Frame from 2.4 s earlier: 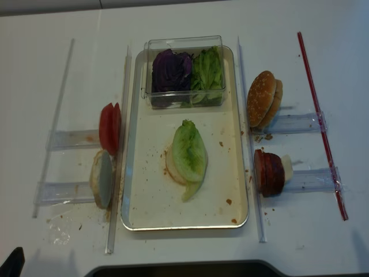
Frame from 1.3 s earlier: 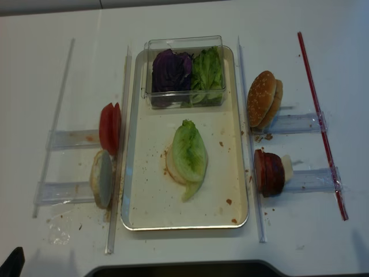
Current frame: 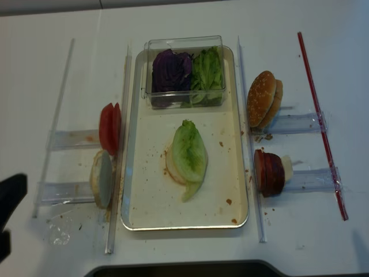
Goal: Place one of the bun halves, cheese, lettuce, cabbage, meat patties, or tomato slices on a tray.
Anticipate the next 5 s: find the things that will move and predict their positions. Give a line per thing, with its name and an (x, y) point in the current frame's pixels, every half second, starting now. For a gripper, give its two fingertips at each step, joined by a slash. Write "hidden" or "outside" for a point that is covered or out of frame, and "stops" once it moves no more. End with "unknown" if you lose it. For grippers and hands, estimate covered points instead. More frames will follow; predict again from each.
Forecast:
tomato slice: (116, 128) (116, 128) (116, 128) (116, 128) (116, 128) (116, 128) (116, 128) (116, 128) (115, 127) (114, 119) (125, 112)
black robot gripper: (25, 176)/(9, 232) (77, 125)/(68, 149) (118, 91)/(98, 105) (124, 112)/(98, 113) (129, 117)/(106, 115) (131, 121)/(110, 119) (129, 126)/(111, 122) (123, 125)/(112, 122) (118, 123)/(112, 122) (117, 115)/(111, 114) (127, 105)/(121, 106)

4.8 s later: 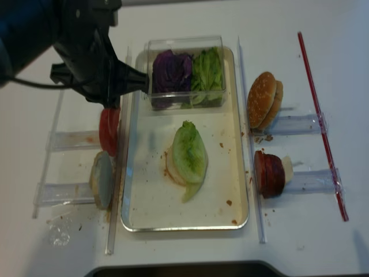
tomato slice: (114, 114) (142, 109) (167, 109) (183, 123) (192, 139) (192, 146) (190, 148) (190, 151) (188, 154) (185, 154) (184, 153)
black robot gripper: (116, 109)/(110, 108) (142, 101)/(137, 104) (166, 98)/(161, 104) (181, 114)/(177, 119) (188, 130)/(184, 135) (189, 137)/(185, 142) (188, 140)/(184, 145) (187, 143)/(183, 148) (187, 141)/(179, 151) (188, 133)/(173, 152) (187, 132)/(172, 151)

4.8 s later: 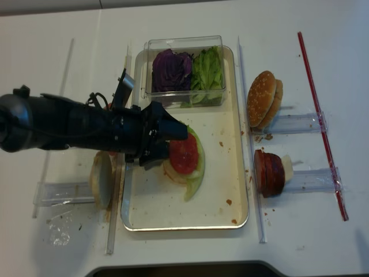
black robot gripper: (187, 132)/(172, 151) (187, 132)/(171, 151) (181, 128)/(164, 144) (183, 117)/(165, 129) (166, 106)/(144, 112) (126, 102)/(96, 98) (89, 98)/(55, 92) (59, 116)/(38, 118) (32, 146)/(27, 158) (21, 198)/(14, 215) (11, 250)/(1, 272)

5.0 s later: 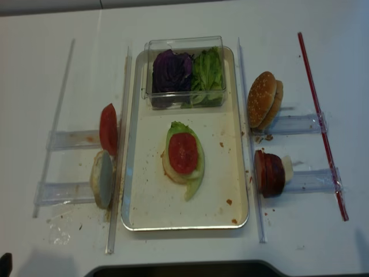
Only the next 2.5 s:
black robot gripper: (10, 254)/(0, 276) (23, 255)/(8, 276) (28, 254)/(12, 276) stops

